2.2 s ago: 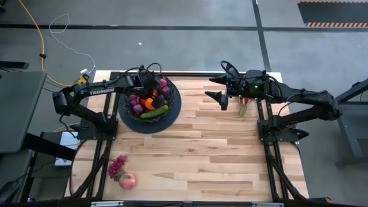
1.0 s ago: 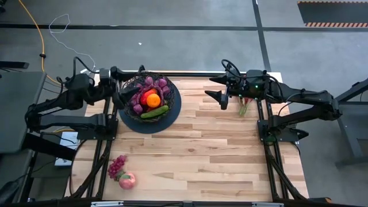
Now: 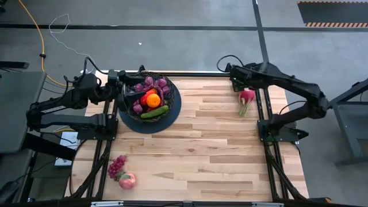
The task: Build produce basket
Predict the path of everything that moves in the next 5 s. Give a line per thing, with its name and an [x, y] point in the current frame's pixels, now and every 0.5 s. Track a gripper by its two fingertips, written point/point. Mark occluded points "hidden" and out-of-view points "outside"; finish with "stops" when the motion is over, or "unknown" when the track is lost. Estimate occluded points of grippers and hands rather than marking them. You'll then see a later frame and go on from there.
pink dragon fruit: [246, 99] [246, 99] [246, 99] [246, 98] [240, 93] [228, 85] [217, 85] [196, 90] [170, 91] [161, 91] [159, 90]
robot's left gripper: [145, 80]/[146, 93] [145, 79]/[146, 92] [144, 78]/[146, 92] [144, 76]/[146, 90] [144, 76]/[146, 90] [144, 77]/[146, 89] [143, 76]/[146, 88] [139, 68]/[141, 81] stops
robot's right gripper: [242, 85]/[256, 82] [244, 96]/[256, 95] [243, 92]/[255, 96] [244, 95]/[255, 98] [246, 95]/[252, 96] [228, 82]/[230, 81] [226, 84]/[228, 82] [202, 92]/[203, 90] [171, 89]/[174, 86] [160, 89]/[163, 87] [160, 89]/[167, 87]

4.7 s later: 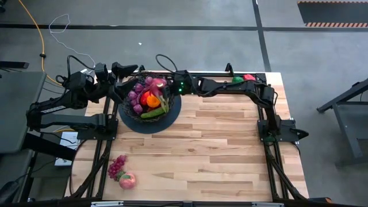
pink dragon fruit: [159, 91] [160, 89] [160, 88] [160, 88] [162, 89] [163, 92] [165, 95] stops
robot's left gripper: [138, 66]/[138, 79] [138, 67]/[139, 80] [138, 67]/[139, 80] [139, 67]/[140, 80] [139, 67]/[140, 80] [139, 67]/[140, 80] [139, 67]/[140, 80] [140, 70]/[142, 82] [140, 70]/[143, 83] [140, 70]/[143, 83] [150, 75]/[151, 87]
robot's right gripper: [160, 90]/[164, 88] [161, 88]/[168, 86] [161, 85]/[168, 85] [160, 85]/[167, 84] [161, 85]/[169, 85] [160, 86]/[169, 85] [161, 83]/[170, 80] [188, 92]/[195, 81] [204, 92]/[206, 83] [206, 90]/[208, 79] [206, 89]/[209, 78]

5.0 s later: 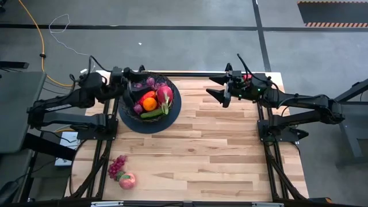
pink peach: [127, 181] [127, 181] [127, 181] [127, 181] hidden hidden hidden [145, 124] [151, 87] [154, 90] [156, 91]
robot's left gripper: [150, 75]/[151, 87] [158, 80]/[158, 93] [138, 137]/[137, 149] [126, 170]/[126, 187] [128, 171]/[128, 187] [127, 171]/[126, 187] [126, 173]/[122, 184] [152, 112]/[153, 123] [156, 83]/[157, 93] stops

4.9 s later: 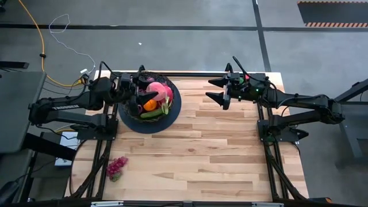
pink peach: [156, 91] [156, 89] [155, 87] [149, 82] hidden hidden hidden hidden [149, 89] stops
robot's left gripper: [158, 84]/[158, 93] [158, 83]/[158, 92] [156, 79]/[158, 87] [149, 74]/[155, 80] [139, 86]/[148, 88] [143, 86]/[152, 88] [142, 84]/[151, 87] [141, 83]/[152, 87] [146, 71]/[158, 76] [147, 64]/[155, 73] [161, 85]/[163, 98]

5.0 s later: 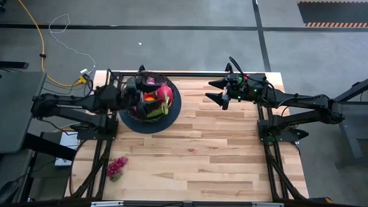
bunch of purple grapes: [116, 168] [116, 168] [116, 168] [116, 168] [116, 168] [116, 168] [116, 168] [116, 168] [119, 166] [128, 153] [138, 128]
robot's left gripper: [161, 86]/[163, 99] [162, 90]/[164, 104] [162, 89]/[164, 105] [160, 103]/[159, 119] [124, 139]/[128, 153] [110, 157]/[117, 172] [111, 162]/[114, 178] [110, 160]/[114, 175] [116, 163]/[116, 174] [133, 155]/[134, 161] [147, 103]/[149, 110]
robot's right gripper: [205, 94]/[208, 84] [205, 96]/[208, 82] [205, 98]/[207, 83] [206, 103]/[208, 88] stops

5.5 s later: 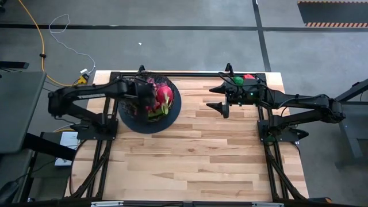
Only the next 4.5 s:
robot's left gripper: [146, 107]/[146, 114] [147, 106]/[147, 115] [145, 103]/[146, 115] [157, 81]/[161, 93] stops
robot's right gripper: [206, 104]/[209, 91] [206, 104]/[209, 91] [206, 104]/[209, 91] [206, 104]/[209, 91] [206, 104]/[209, 91] [206, 103]/[209, 91] [206, 102]/[209, 90] [206, 102]/[209, 90] [210, 79]/[218, 70] [235, 73]/[248, 70]

